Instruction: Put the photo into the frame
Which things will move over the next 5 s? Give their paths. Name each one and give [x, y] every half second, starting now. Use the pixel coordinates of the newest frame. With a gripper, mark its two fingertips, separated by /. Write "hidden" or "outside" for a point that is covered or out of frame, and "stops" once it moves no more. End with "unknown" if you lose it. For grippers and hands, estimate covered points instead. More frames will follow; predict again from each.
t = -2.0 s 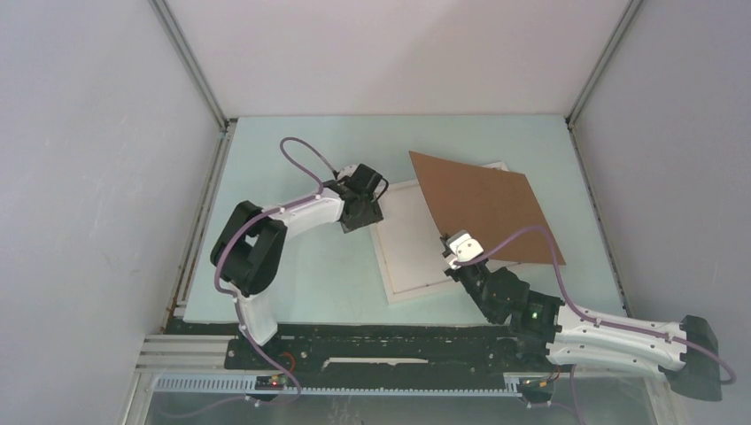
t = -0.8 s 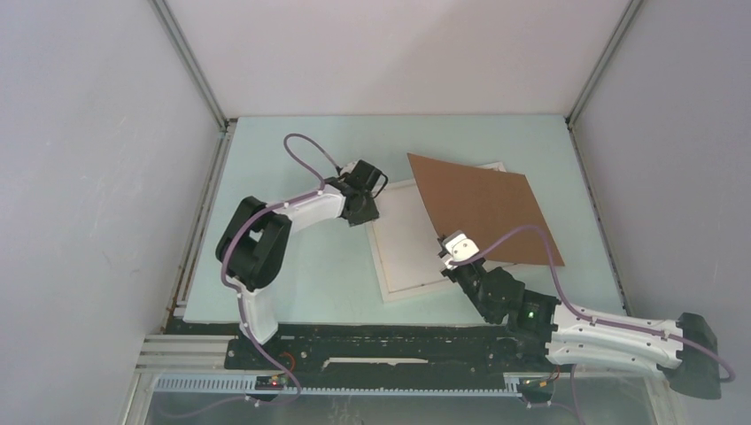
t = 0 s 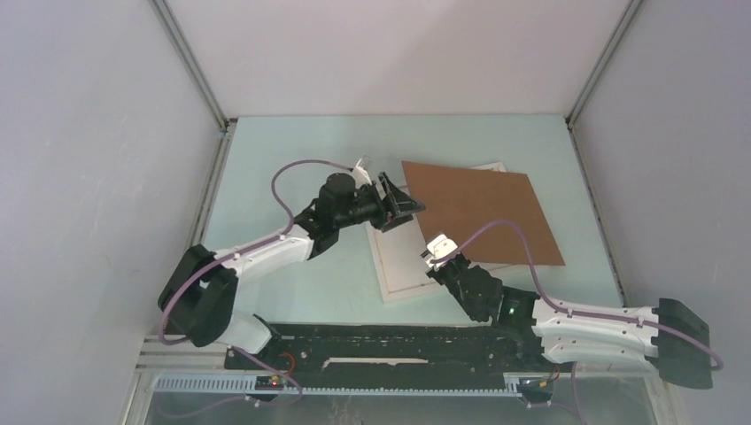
brown backing board: [480, 214] [479, 215] [477, 220] [464, 222] [453, 223] [449, 224] stops
robot's left gripper: [412, 217]/[423, 205] [382, 222]/[401, 207] [357, 251]/[376, 241] [360, 249]/[374, 239] [366, 246]/[372, 241] [366, 243]/[370, 239] [365, 242]/[369, 239] [365, 241]/[369, 239] [362, 243]/[366, 241] [349, 252]/[369, 242] [360, 264]/[382, 255]
robot's right gripper: [429, 243]/[429, 243] [430, 244]/[430, 244] [422, 262]/[422, 262] [403, 272]/[403, 272] [390, 271]/[390, 271] [379, 270]/[379, 270] [382, 269]/[382, 269] [384, 270]/[384, 270] [383, 282]/[389, 264] [405, 229]/[431, 209] [529, 210]/[552, 231]

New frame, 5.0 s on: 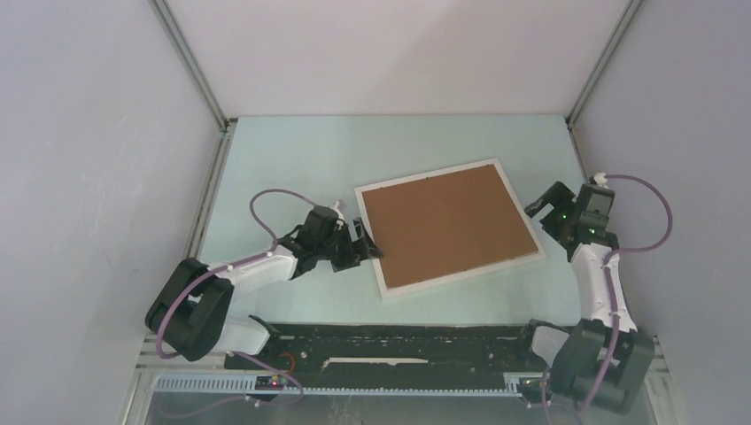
white picture frame: [444, 223] [444, 223] [425, 219] [416, 216] [410, 214] [404, 211] [404, 209] [398, 203] [391, 197] [391, 197] [393, 207]
brown backing board: [444, 222] [444, 222] [425, 218] [416, 215] [410, 213] [404, 210] [404, 208] [398, 201] [391, 196] [391, 196] [393, 206]
robot's left gripper: [360, 263]/[382, 254] [370, 271]/[389, 262] [357, 253]/[374, 239] [318, 269]/[337, 254] [314, 264]/[330, 245] [314, 256]/[325, 240] [316, 249]/[321, 239] [305, 254]/[321, 233] [321, 266]/[336, 245] [337, 262]/[351, 241] [348, 249]/[362, 228]
robot's right gripper: [528, 210]/[551, 230] [532, 219]/[548, 242] [507, 224]/[523, 244] [475, 242]/[489, 258] [469, 250]/[479, 260] [468, 254]/[477, 262] [462, 255]/[475, 265] [451, 260]/[466, 269] [419, 258]/[437, 265] [445, 136]/[464, 145] [440, 173]/[454, 185]

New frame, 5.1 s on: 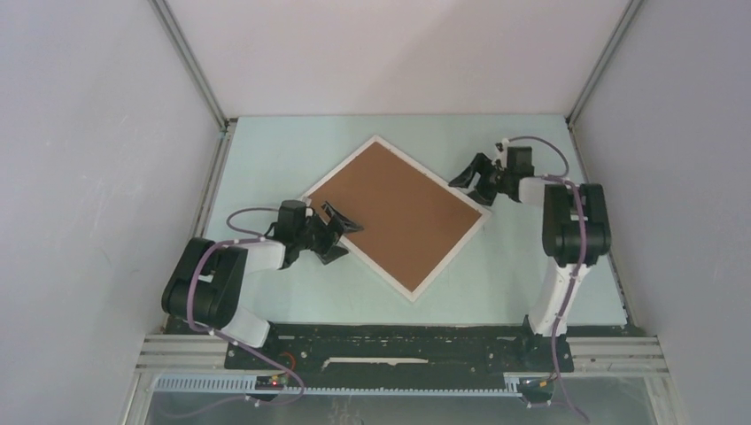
white picture frame: [394, 210] [387, 221] stops
brown backing board: [394, 210] [387, 221] stops
robot's left gripper: [348, 249]/[362, 228] [326, 250]/[345, 232] [326, 263]/[346, 245] [332, 264]/[349, 248] [332, 264]/[349, 248] [342, 257]/[357, 242] [338, 257]/[363, 243] [324, 262]/[346, 244] [323, 253]/[342, 234] [333, 258]/[352, 238] [337, 250]/[354, 231]
robot's right gripper: [449, 186]/[463, 197] [446, 220]/[461, 231] [445, 224]/[460, 234] [443, 225]/[458, 235] stops

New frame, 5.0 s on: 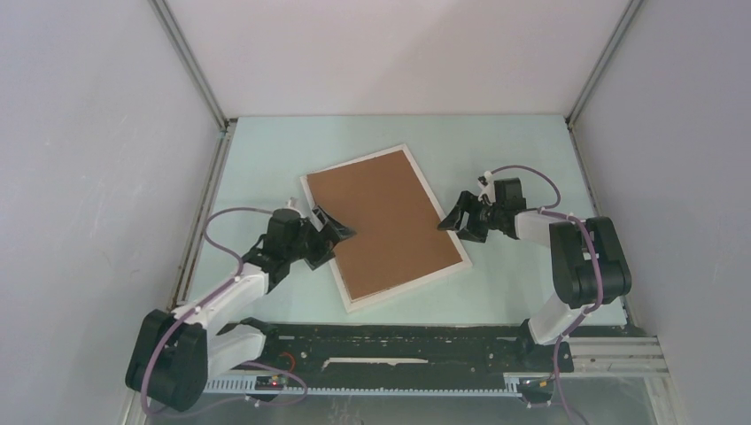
brown backing board: [383, 218] [386, 211] [390, 201] [393, 194] [393, 194] [392, 195] [391, 196] [392, 196] [395, 192] stops
robot's left gripper: [337, 251]/[354, 232] [341, 237]/[355, 217] [359, 209]/[367, 192] [362, 206]/[371, 188] [362, 207]/[372, 189] [362, 207]/[372, 188] [361, 209]/[372, 190] [312, 203]/[328, 187] [287, 217]/[307, 198] [306, 195]/[327, 183] [310, 204]/[328, 194]
robot's right gripper: [438, 227]/[454, 236] [440, 227]/[457, 234] [438, 229]/[456, 236] [435, 210]/[463, 202] [387, 278]/[400, 242] [373, 256]/[382, 235] [377, 238]/[377, 238] [382, 232]/[382, 232] [387, 227]/[387, 227] stops

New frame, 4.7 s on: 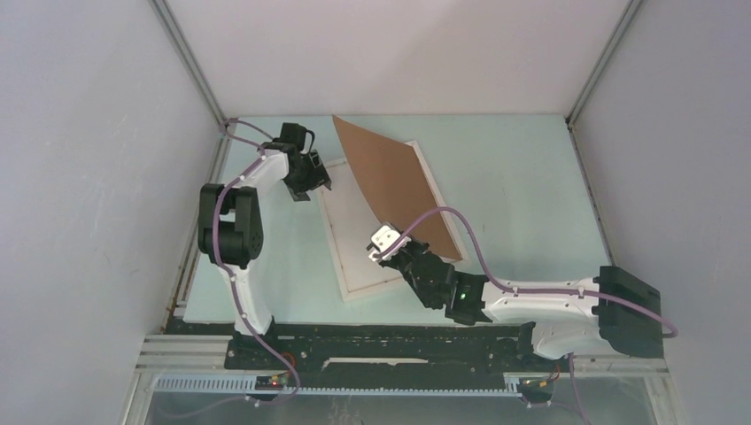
robot's left gripper: [309, 199]/[328, 188] [311, 201]/[326, 192] [315, 197]/[323, 192] [314, 196]/[322, 192] [306, 198]/[324, 189] [305, 197]/[322, 189] [310, 196]/[322, 191] [319, 192]/[319, 192] [299, 208]/[323, 195] [312, 222]/[331, 212] [320, 229]/[332, 222]

